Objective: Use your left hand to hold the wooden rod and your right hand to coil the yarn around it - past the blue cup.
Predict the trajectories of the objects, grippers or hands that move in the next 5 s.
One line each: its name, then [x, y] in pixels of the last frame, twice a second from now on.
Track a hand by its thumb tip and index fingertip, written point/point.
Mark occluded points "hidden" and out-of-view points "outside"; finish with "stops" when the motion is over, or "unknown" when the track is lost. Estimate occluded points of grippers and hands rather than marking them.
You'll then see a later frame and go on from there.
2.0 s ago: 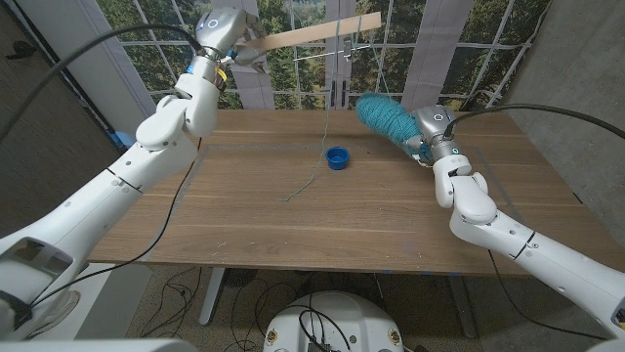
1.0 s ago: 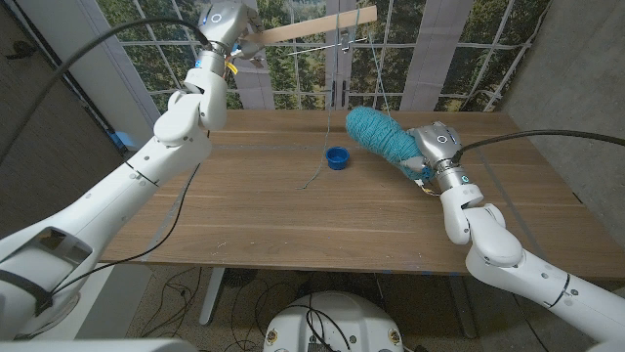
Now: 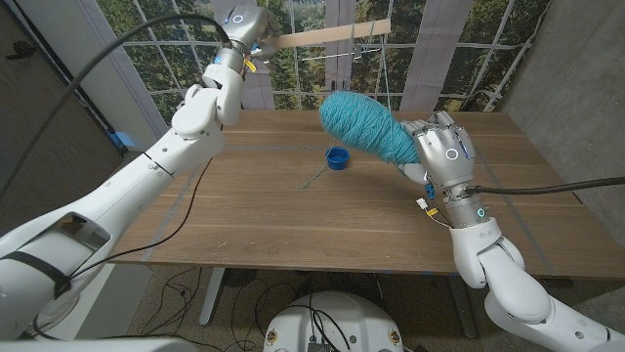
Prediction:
wooden clip hanger: [326, 40] [333, 49] [340, 58] hidden hidden hidden [334, 90] [333, 90] [332, 91] [326, 95] [316, 108]
teal yarn skein: [376, 130] [354, 117] [331, 105] [323, 83] [315, 62] [342, 43] [368, 24] [386, 22] [393, 27] [409, 41] [430, 62]
left robot hand: [277, 48]/[280, 32] [286, 54]/[289, 38] [294, 61]/[298, 44] [291, 69]/[294, 54] [287, 78]/[290, 64] [288, 84]/[288, 69] [288, 90]/[285, 74] [286, 94]/[283, 78] [283, 95]/[281, 80] [280, 97]/[282, 82] [274, 110]/[277, 93]
right robot hand: [398, 166]/[399, 124] [384, 152]/[379, 107] [370, 138]/[358, 89] [366, 114]/[349, 64] [362, 90]/[340, 39] [377, 73]/[366, 23] [392, 57]/[392, 7] [404, 52]/[409, 4] [410, 57]/[417, 10] [425, 67]/[433, 24] [441, 86]/[454, 46]

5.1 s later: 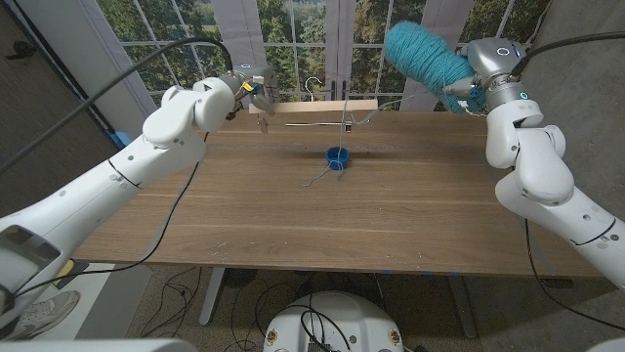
wooden clip hanger: [313, 110] [298, 126] [285, 138] [276, 150] [270, 160] [269, 164] [270, 167] [275, 174] stops
teal yarn skein: [435, 66] [439, 98] [428, 125] [420, 144] [416, 156] [416, 161] stops
left robot hand: [272, 112]/[275, 96] [259, 129]/[262, 112] [246, 141]/[250, 125] [238, 155]/[242, 138] [235, 164]/[238, 149] [236, 168]/[240, 153] [237, 168]/[242, 154] [240, 168]/[244, 151] [240, 160]/[243, 146] [235, 151]/[240, 139] [238, 137]/[241, 115]
right robot hand: [444, 90]/[458, 50] [439, 117]/[458, 85] [427, 141]/[446, 109] [420, 157]/[438, 126] [415, 168]/[434, 139] [414, 173]/[433, 145] [416, 176]/[433, 148] [419, 175]/[435, 147] [420, 169]/[437, 145] [430, 161]/[437, 139] [415, 145]/[421, 128]

